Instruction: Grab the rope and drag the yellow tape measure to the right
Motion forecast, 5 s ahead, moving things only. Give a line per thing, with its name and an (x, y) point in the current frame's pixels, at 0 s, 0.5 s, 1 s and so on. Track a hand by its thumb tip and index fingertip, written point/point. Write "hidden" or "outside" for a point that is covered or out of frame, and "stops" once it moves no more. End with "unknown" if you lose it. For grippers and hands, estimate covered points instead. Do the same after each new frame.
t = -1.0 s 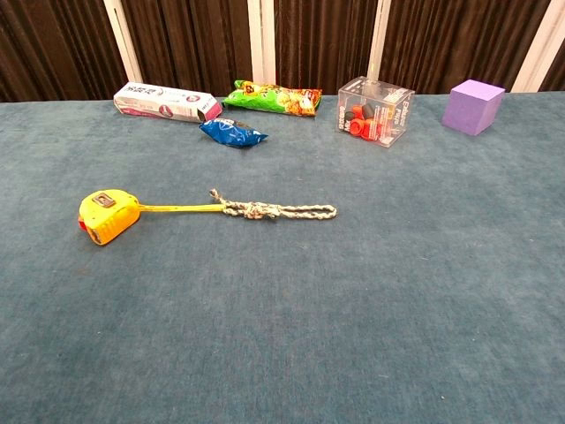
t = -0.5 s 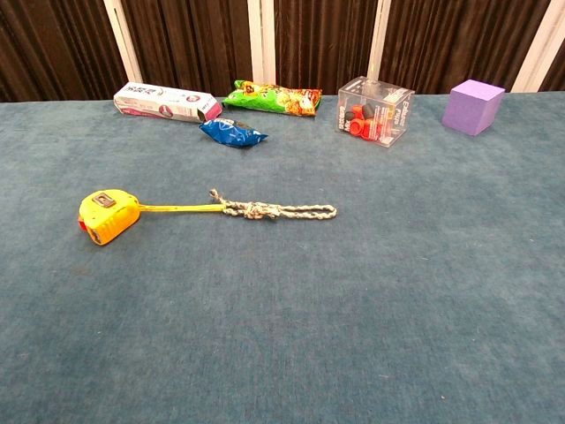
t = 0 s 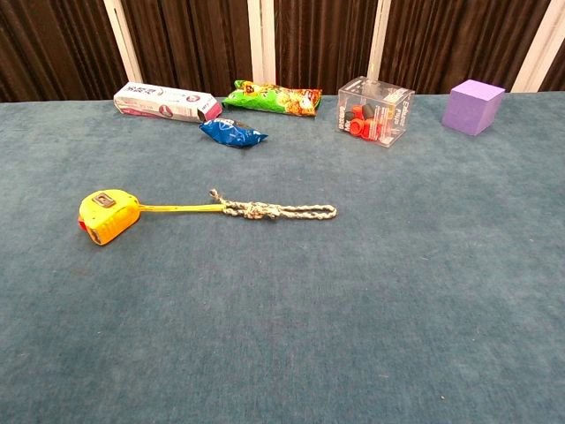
yellow tape measure: (110, 216) (110, 216) (110, 216) (110, 216) (110, 216) (110, 216) (110, 216) (110, 216) (114, 216) (163, 215) (270, 212)
beige braided rope loop: (274, 210) (274, 210) (274, 210) (274, 210) (274, 210) (274, 210) (274, 210) (274, 210) (280, 203) (330, 179) (436, 144)
five-fingered robot hand: outside outside (429, 178)/(413, 145) (373, 201)/(364, 176) (339, 222)/(337, 205) (328, 224)/(327, 211) (322, 222)/(323, 211) (323, 222)/(324, 213) (332, 209)/(335, 201) (388, 169)/(391, 162) (496, 120)/(500, 111)

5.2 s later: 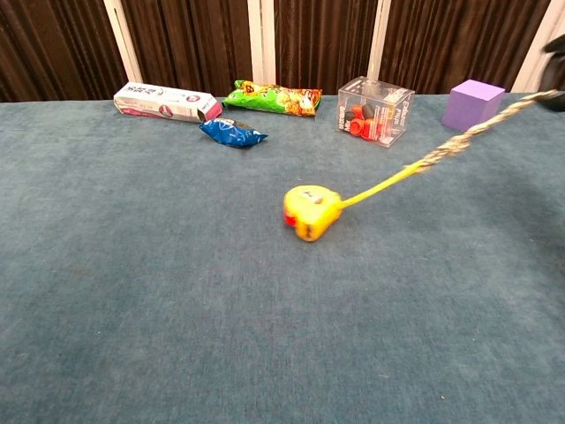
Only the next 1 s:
yellow tape measure: (313, 211) (454, 199) (497, 196)

